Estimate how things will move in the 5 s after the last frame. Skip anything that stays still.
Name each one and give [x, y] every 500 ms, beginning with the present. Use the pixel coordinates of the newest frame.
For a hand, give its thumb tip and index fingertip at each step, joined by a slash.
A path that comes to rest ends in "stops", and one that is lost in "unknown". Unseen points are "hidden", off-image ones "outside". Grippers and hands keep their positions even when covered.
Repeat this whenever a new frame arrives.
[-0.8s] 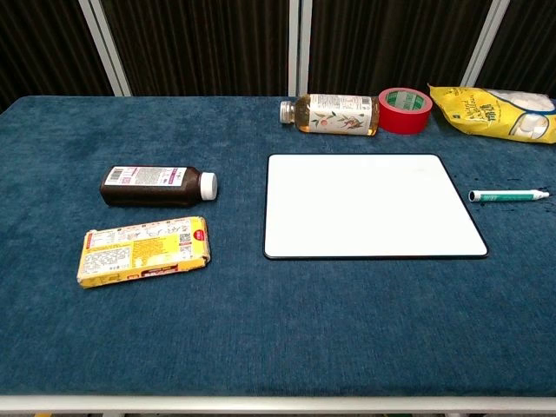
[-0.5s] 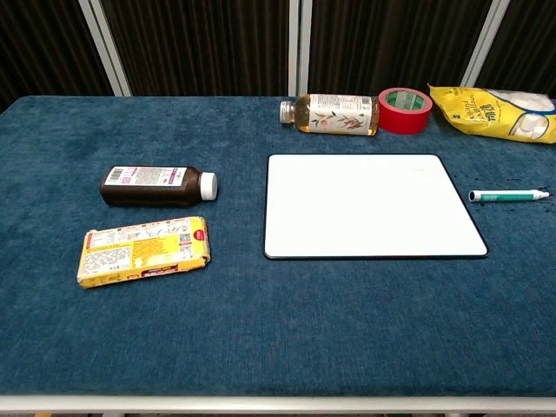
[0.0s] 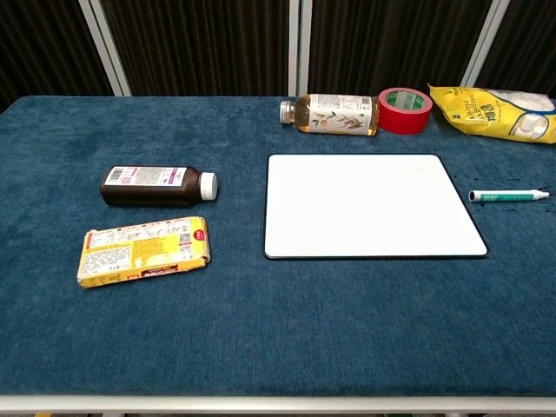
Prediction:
green and white marker pen: [509, 195] [509, 195] [509, 195] [509, 195] [461, 155] [397, 129] [350, 138] [341, 146] [342, 155] [362, 152] [360, 149]
right robot hand: outside [512, 208]/[494, 181] [498, 205]/[484, 185] [491, 202]/[481, 187] [450, 149]/[446, 134] [394, 113]/[395, 97] [351, 120]/[355, 106] [341, 128]/[345, 116] [341, 136]/[345, 124] [361, 134]/[364, 122] [358, 131]/[362, 119]

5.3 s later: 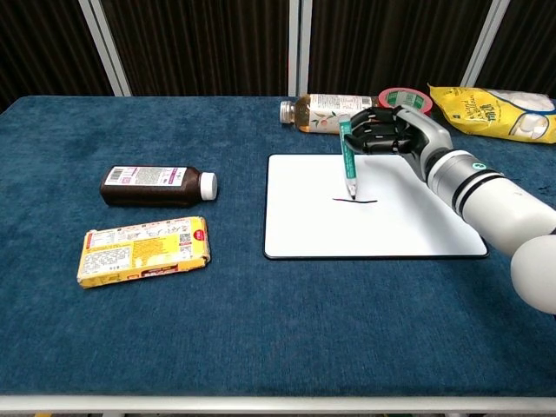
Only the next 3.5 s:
green and white marker pen: [349, 156] [339, 172] [351, 160] [355, 164] [416, 145] [502, 148] [532, 185] [520, 197]
right robot hand: [346, 138]/[349, 127] [332, 156]/[333, 142] [343, 144]/[345, 131] [346, 150]/[346, 137] [404, 134]/[401, 120] [484, 154]/[473, 142] [522, 192]/[499, 177] [513, 188]/[463, 151]

